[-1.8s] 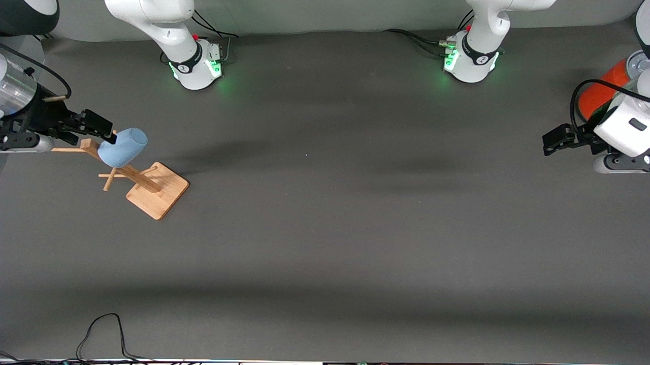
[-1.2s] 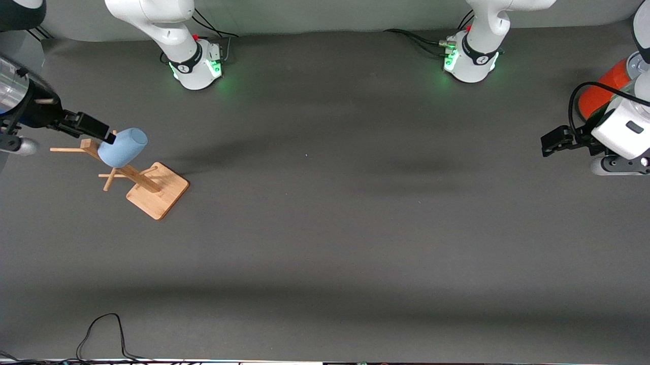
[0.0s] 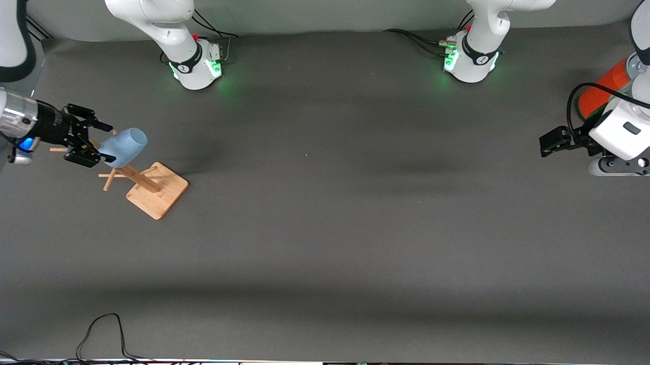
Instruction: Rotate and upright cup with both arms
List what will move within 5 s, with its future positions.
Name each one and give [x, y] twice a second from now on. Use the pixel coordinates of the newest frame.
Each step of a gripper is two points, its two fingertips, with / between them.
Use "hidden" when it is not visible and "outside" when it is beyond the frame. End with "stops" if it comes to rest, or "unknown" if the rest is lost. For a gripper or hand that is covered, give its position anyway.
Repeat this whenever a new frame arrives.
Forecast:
light blue cup: [123, 147] [123, 147] [124, 147] [133, 140] [142, 134] [167, 128] [235, 126] [280, 133] [308, 142] [324, 152] [330, 156]
robot's left gripper: [544, 153]/[588, 152] [543, 153]/[587, 153] [539, 153]/[582, 153] [538, 153]/[581, 153] [537, 153]/[580, 153] [537, 152]/[580, 152] [537, 150]/[581, 151] [529, 159]/[571, 160] stops
robot's right gripper: [112, 131]/[115, 159] [122, 135]/[124, 162] [127, 139]/[128, 161] [125, 135]/[126, 158] [129, 126]/[129, 151] [167, 119]/[167, 144] [233, 120]/[237, 143] [282, 123]/[290, 145] [305, 136]/[314, 157] [320, 147]/[327, 165] [329, 147]/[335, 165]

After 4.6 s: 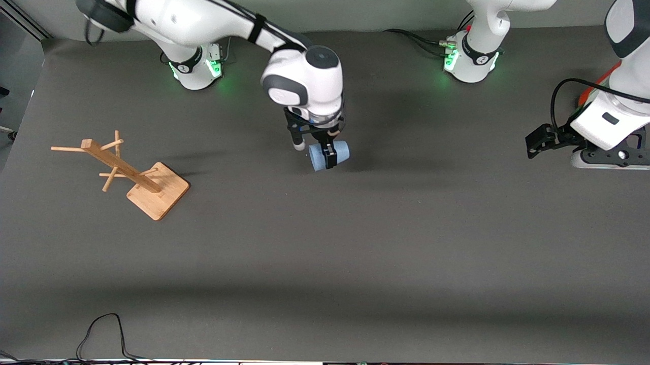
light blue cup: [329, 155] [330, 156] [332, 157] [333, 156] [330, 152] [330, 150] [330, 150] [331, 148] [335, 146] [337, 145] hidden
robot's left gripper: [531, 155]/[573, 156] [530, 154]/[572, 155] [528, 154]/[570, 155] [507, 153]/[549, 154] [422, 161]/[461, 156] [333, 172]/[365, 164] [316, 168]/[343, 163] [314, 157]/[337, 155] [326, 152]/[339, 154] [337, 153]/[337, 153] [339, 164]/[352, 166]
robot's right gripper: [323, 148]/[329, 167] [329, 148]/[335, 166] [334, 148]/[342, 171] [304, 150]/[319, 175] [215, 174]/[236, 199] [101, 168]/[130, 181] [67, 147]/[100, 152] [71, 143]/[105, 146] stops

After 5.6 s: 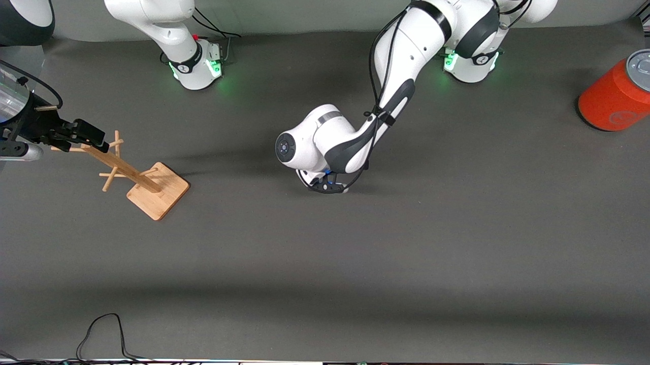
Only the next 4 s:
light blue cup: hidden hidden hidden [333, 223] [332, 220] [330, 214] [333, 201] stops
robot's left gripper: [343, 165]/[365, 166] [349, 154]/[357, 155] [350, 154]/[352, 154] [351, 198]/[353, 198] [345, 234]/[347, 233] [343, 215]/[345, 215] [338, 209]/[348, 206] [323, 200]/[351, 192] [381, 197]/[417, 190]

